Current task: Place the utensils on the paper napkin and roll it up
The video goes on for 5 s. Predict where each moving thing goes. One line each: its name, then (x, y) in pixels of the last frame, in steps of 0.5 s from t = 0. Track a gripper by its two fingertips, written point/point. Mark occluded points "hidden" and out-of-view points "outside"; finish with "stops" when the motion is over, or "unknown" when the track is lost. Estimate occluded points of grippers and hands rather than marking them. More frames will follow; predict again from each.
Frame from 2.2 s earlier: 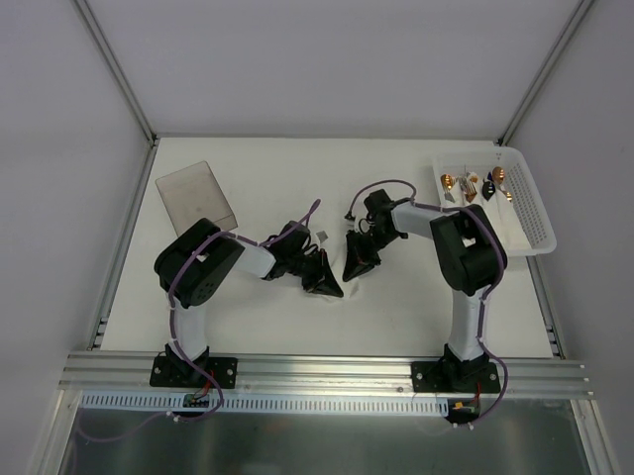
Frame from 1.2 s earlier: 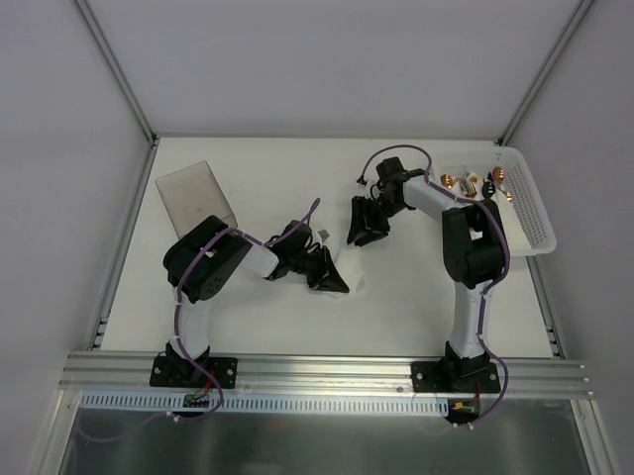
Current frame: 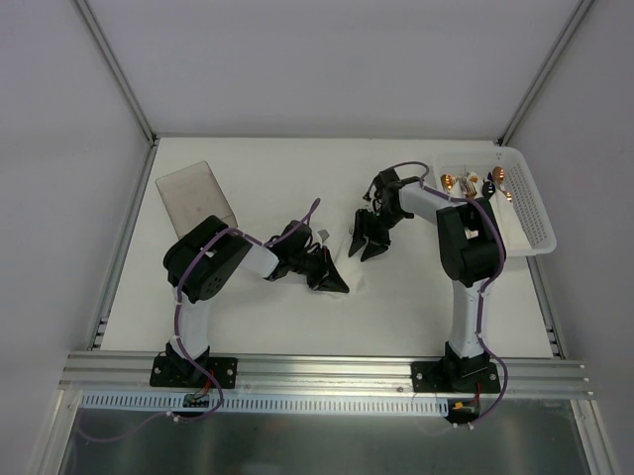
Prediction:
white napkin roll with fork and blue knife: (346, 263) (346, 263) (344, 263) (342, 261) (337, 257) (335, 254) (336, 251) (335, 250) (333, 252) stops
robot's left gripper: (346, 290)/(347, 290) (346, 290)/(347, 290) (346, 290)/(346, 289) (336, 285)/(344, 281) (306, 267)/(319, 262) (301, 253)/(314, 248) (308, 240)/(318, 239) (308, 221)/(314, 228) (323, 225)/(321, 237) (332, 234)/(328, 244) (331, 237)/(329, 241)
robot's right gripper: (351, 256)/(362, 260) (355, 257)/(361, 258) (355, 257)/(355, 257) (351, 256)/(351, 256) (348, 246)/(348, 246) (345, 243)/(345, 243) (343, 239)/(343, 239) (344, 237)/(344, 237) (337, 240)/(337, 240) stops

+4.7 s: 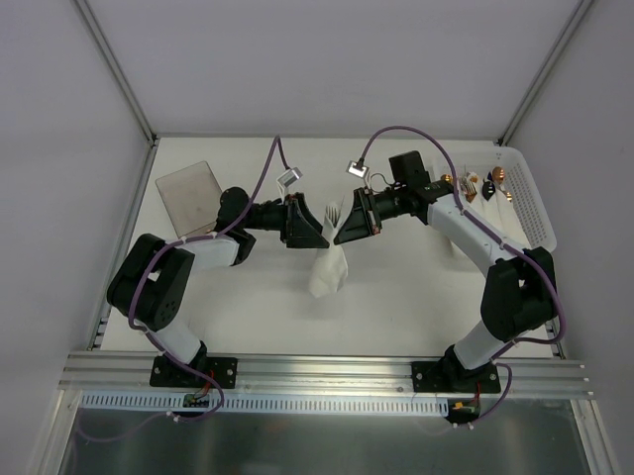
white napkin roll with fork and blue knife: (330, 253) (330, 253) (331, 252) (332, 252) (330, 243) (324, 223) (316, 215) (307, 208) (306, 207) (309, 208) (313, 207)
robot's left gripper: (332, 236)/(329, 243) (331, 237)/(329, 240) (334, 236)/(332, 242) (336, 239)/(335, 242) (336, 236)/(335, 238) (313, 197)/(315, 198) (293, 192)/(295, 191) (297, 195)/(299, 194) (298, 195)/(300, 194) (301, 196)/(303, 195) (307, 197)/(309, 196)
robot's right gripper: (334, 242)/(334, 242) (334, 240)/(334, 240) (334, 240)/(334, 240) (335, 240)/(335, 240) (336, 237)/(336, 237) (355, 211)/(356, 210) (341, 212)/(343, 210) (318, 217)/(325, 212) (307, 219)/(318, 212) (308, 220)/(320, 212) (313, 218)/(324, 211)

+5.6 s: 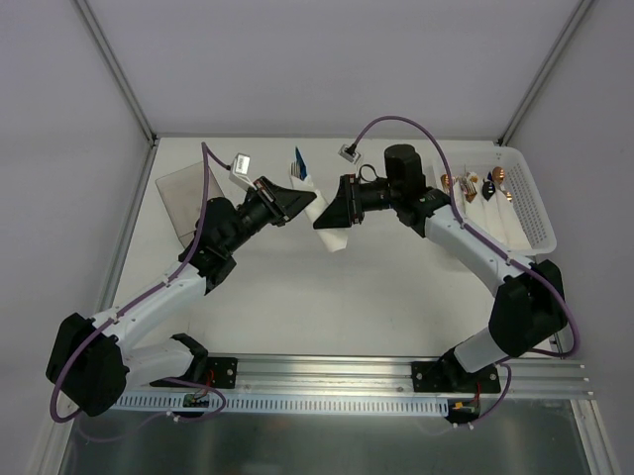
robot's left gripper: (313, 193)/(314, 193) (314, 191)/(315, 191) (301, 197)/(314, 195) (317, 202)/(327, 201) (322, 200)/(326, 199) (326, 198)/(327, 198) (326, 209)/(327, 209) (330, 207)/(332, 207) (335, 207)/(336, 206) stops
robot's right gripper: (314, 225)/(316, 223) (314, 224)/(315, 223) (316, 218)/(316, 218) (315, 216)/(315, 216) (314, 221)/(314, 220) (315, 222)/(315, 221) (335, 209)/(336, 207) (335, 222)/(336, 219) (334, 222)/(336, 219) (335, 220)/(338, 217) (339, 214)/(343, 210)

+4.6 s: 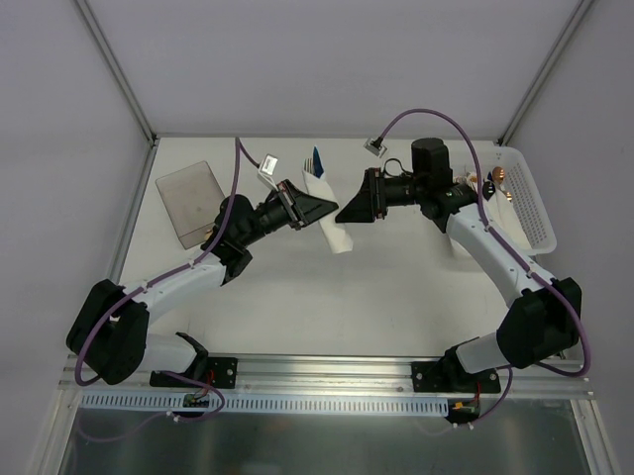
white napkin roll with fork and blue knife: (328, 206) (329, 205) (329, 204) (329, 202) (343, 199) (385, 194) (491, 193) (474, 201) (465, 215) (461, 222) (459, 224)
robot's left gripper: (336, 204)/(337, 204) (338, 203)/(339, 202) (338, 203)/(339, 202) (338, 201)/(339, 201) (338, 201)/(339, 200) (320, 195)/(339, 196) (312, 211)/(334, 211) (309, 218)/(332, 217) stops
robot's right gripper: (335, 219)/(338, 216) (340, 212)/(344, 208) (333, 223)/(335, 221) (330, 222)/(331, 221) (331, 220)/(331, 220) (386, 212)/(387, 212) (489, 208)/(490, 208) (474, 214)/(475, 214) (463, 228)/(464, 228) (459, 235)/(459, 235) (451, 230)/(452, 231)

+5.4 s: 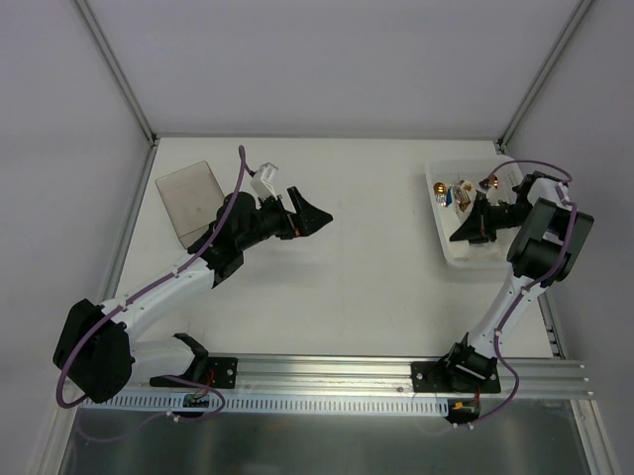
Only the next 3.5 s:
robot's left gripper: (309, 219)/(331, 216) (309, 219)/(331, 216) (308, 219)/(331, 216) (307, 219)/(330, 216) (305, 219)/(328, 216) (303, 222)/(326, 218) (287, 219)/(315, 215) (240, 215)/(272, 211)
robot's right gripper: (452, 240)/(452, 241) (452, 245)/(452, 245) (452, 243)/(457, 246) (460, 236)/(467, 237) (455, 239)/(459, 240) (454, 250)/(459, 251) (452, 221)/(462, 223) (399, 232)/(419, 218)

